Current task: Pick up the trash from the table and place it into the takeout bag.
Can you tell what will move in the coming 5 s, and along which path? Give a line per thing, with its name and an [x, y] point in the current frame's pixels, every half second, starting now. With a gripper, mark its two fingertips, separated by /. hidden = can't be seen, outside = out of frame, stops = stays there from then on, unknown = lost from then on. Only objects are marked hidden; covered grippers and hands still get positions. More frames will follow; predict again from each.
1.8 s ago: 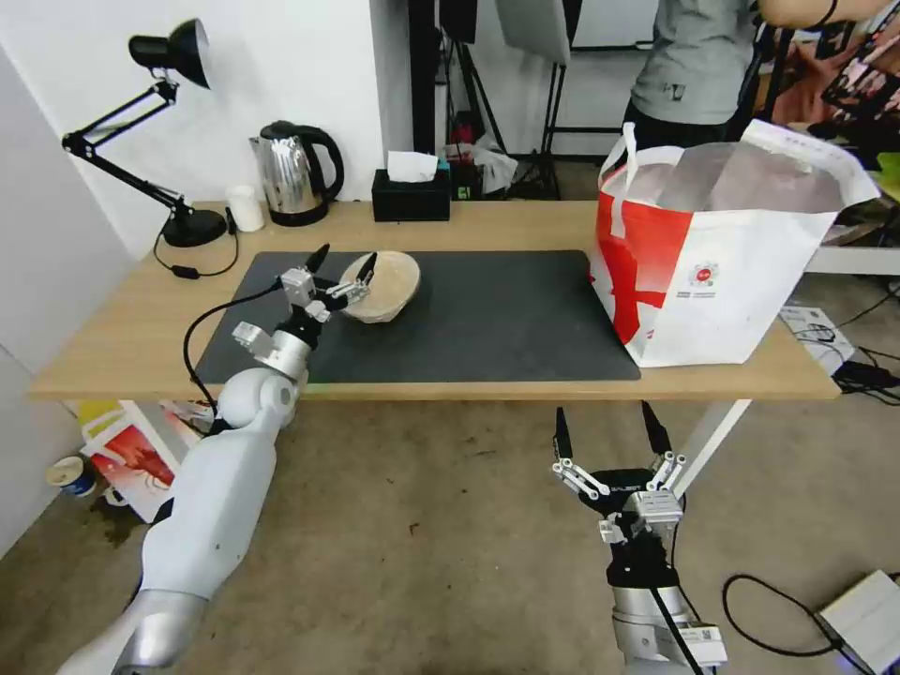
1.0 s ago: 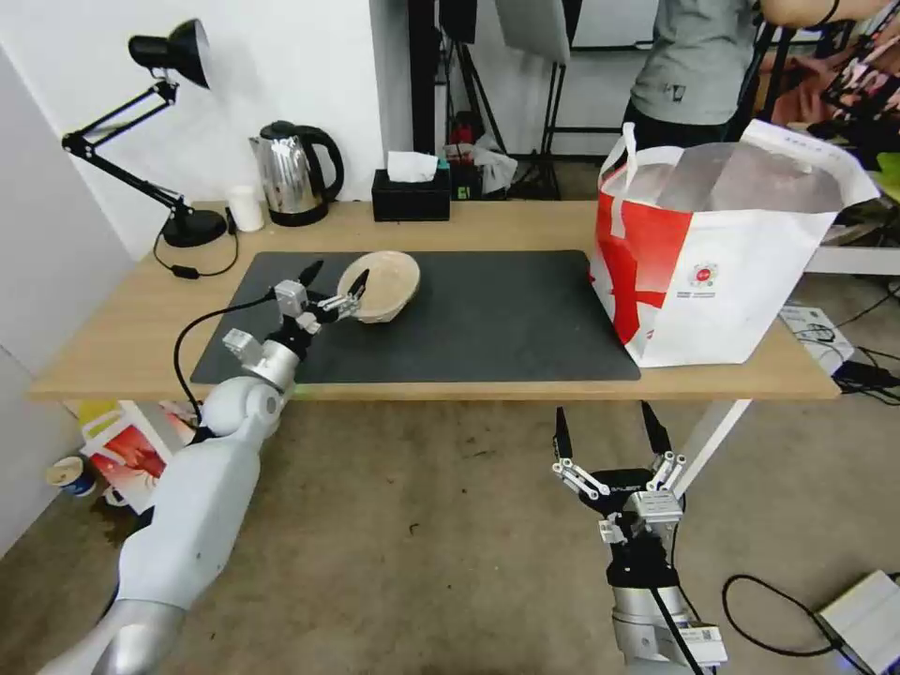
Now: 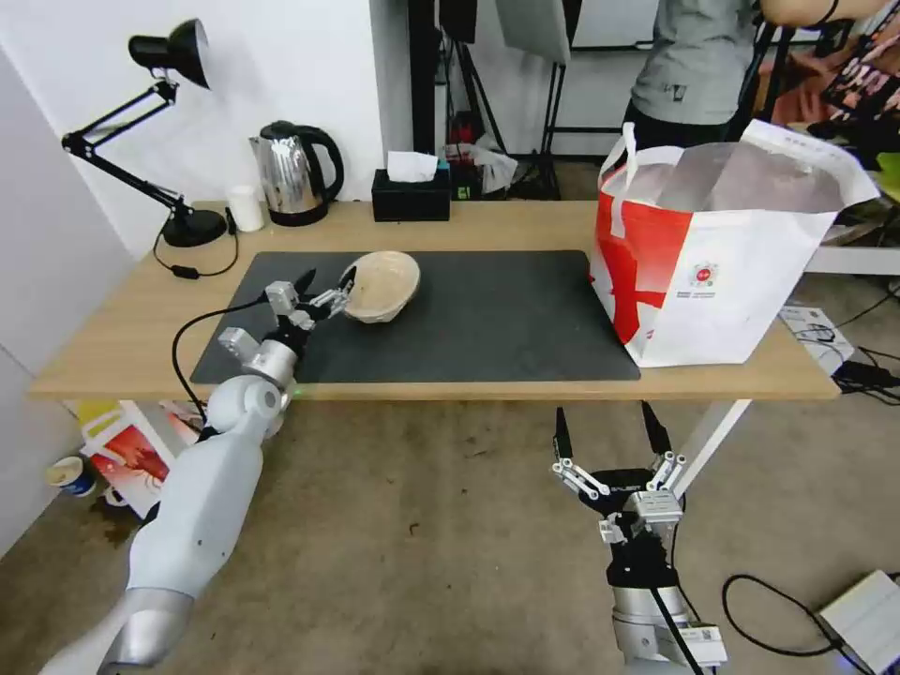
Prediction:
beige paper bowl: [380, 287] [380, 287] [380, 287] [381, 287] [381, 288] [381, 289] [379, 290] [367, 291] [357, 287] [359, 272] [374, 279]
robot's left gripper: [316, 271]/[355, 269] [324, 277]/[361, 274] [328, 281]/[366, 280] [334, 282]/[372, 281] [335, 283]/[373, 282] [335, 286]/[373, 285] [342, 291]/[378, 291] [360, 304]/[379, 304] [364, 300]/[364, 300] [360, 270]/[374, 274] [345, 258]/[385, 276]

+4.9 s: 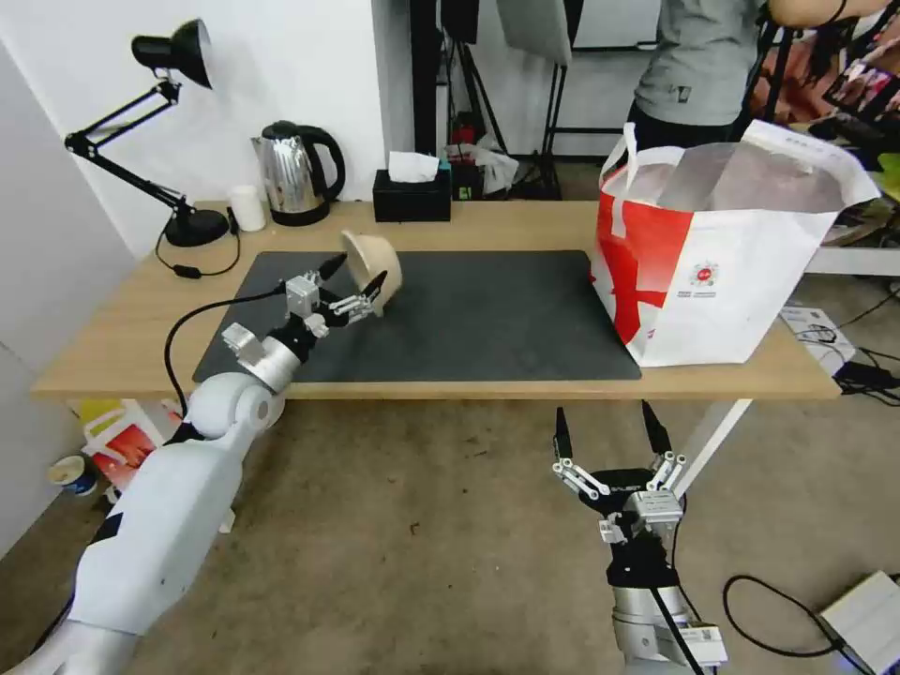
beige paper bowl: [371, 273] [383, 306] [390, 331] [382, 328] stops
robot's left gripper: [347, 258]/[384, 274] [342, 264]/[387, 285] [353, 270]/[397, 292] [357, 277]/[400, 297] [337, 271]/[381, 297] [327, 281]/[368, 320] [322, 277]/[358, 324] [339, 289]/[372, 336] [350, 301]/[379, 350] [353, 301]/[380, 351] [359, 294]/[385, 344]

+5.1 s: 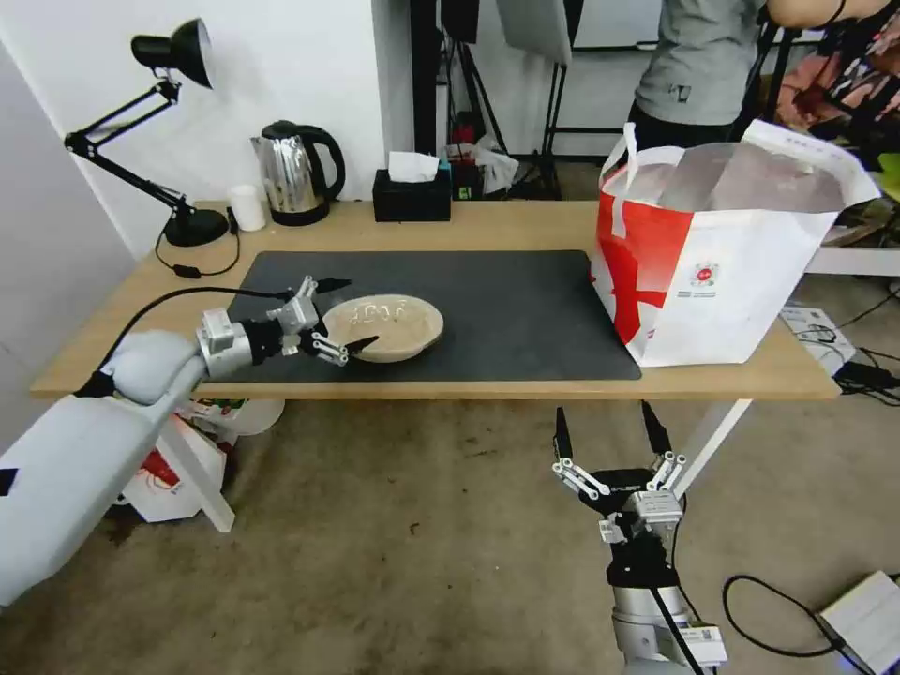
beige paper bowl: [382, 328] [382, 328] [382, 328] [382, 328] [382, 328] [382, 328] [382, 328] [381, 325] [372, 315] [367, 299] [371, 273]
robot's left gripper: [355, 288]/[381, 340] [348, 275]/[374, 331] [351, 295]/[372, 353] [354, 304]/[373, 361] [361, 304]/[379, 360] [364, 312]/[380, 366] [365, 313]/[379, 366] [363, 322]/[374, 360] [365, 330]/[368, 338] [365, 319]/[365, 319] [369, 296]/[369, 296]

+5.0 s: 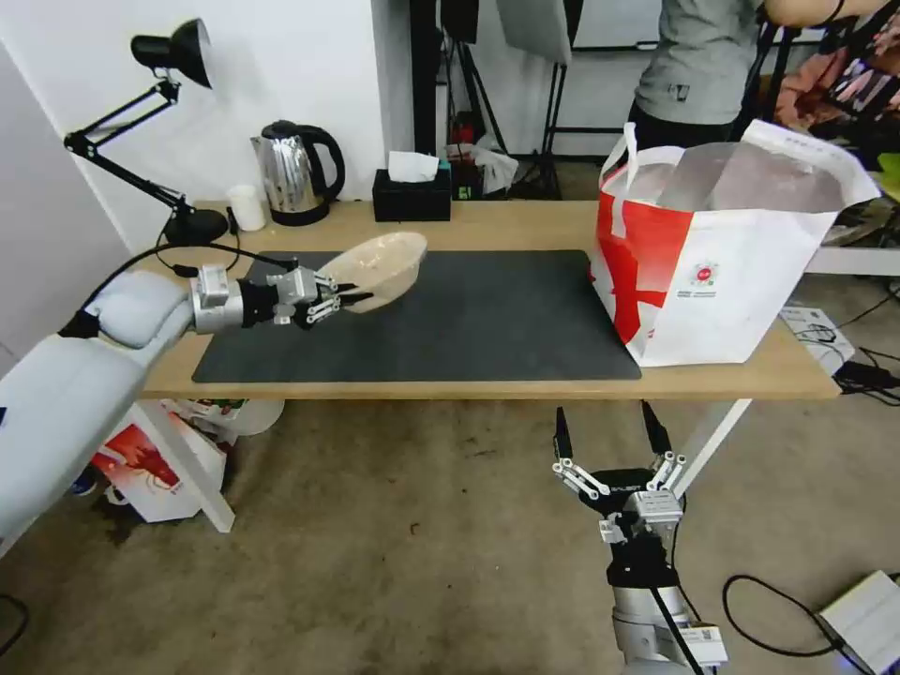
beige paper bowl: [371, 273] [391, 222] [439, 169] [487, 116] [543, 90] [610, 103] [678, 116] [703, 135] [700, 158] [696, 162] [683, 209]
robot's left gripper: [369, 296]/[369, 296] [384, 252]/[384, 252] [408, 196]/[408, 196] [448, 125]/[448, 126] [536, 118]/[536, 118] [600, 151]/[600, 151] [655, 145]/[655, 146] [694, 148]/[693, 148] [676, 185]/[676, 185] [668, 192]/[668, 192] [680, 154]/[673, 192]

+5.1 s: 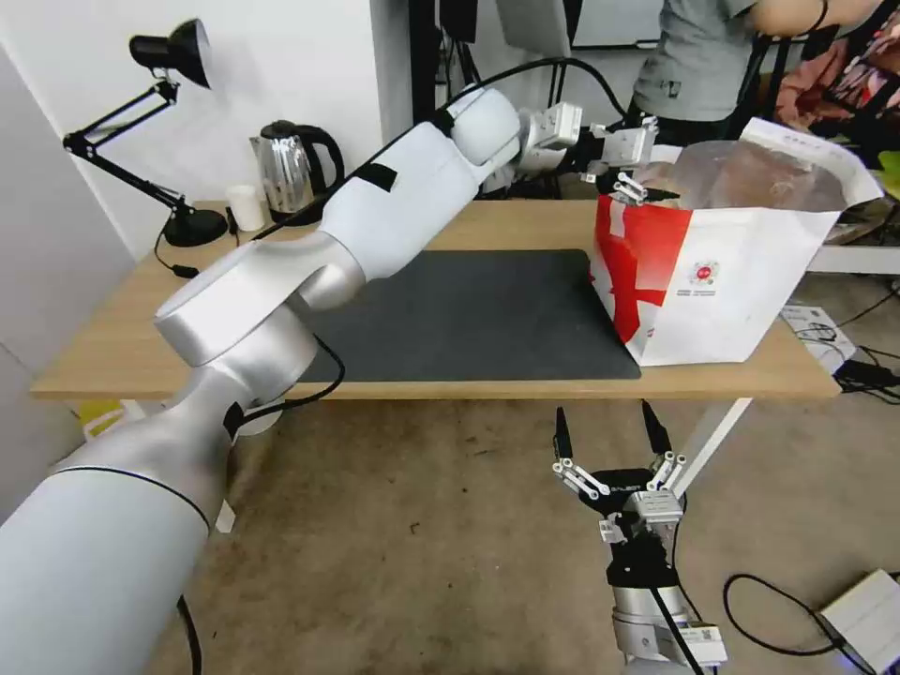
robot's left gripper: [681, 148]/[673, 194] [684, 98]/[672, 179] outside/[599, 66] outside outside/[394, 28] [232, 24]/[320, 74] [202, 163]/[291, 184] [203, 248]/[290, 259] [232, 316]/[311, 318] [235, 346]/[316, 350] [260, 370]/[339, 380]

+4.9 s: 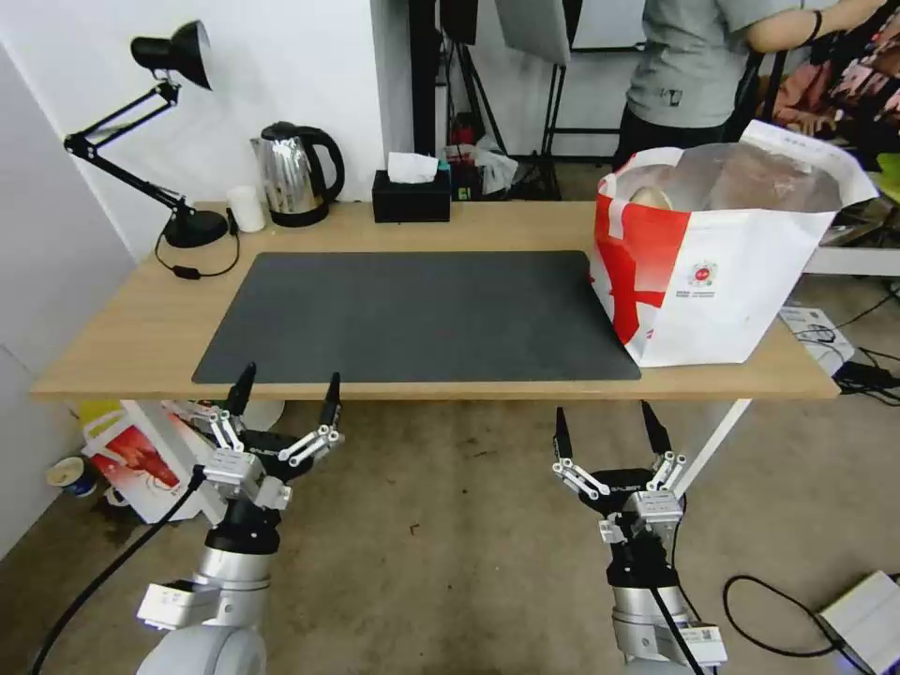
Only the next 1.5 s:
robot's left gripper: [256, 366]/[335, 375] [260, 376]/[341, 387] [263, 400]/[341, 407] [254, 405]/[334, 411]

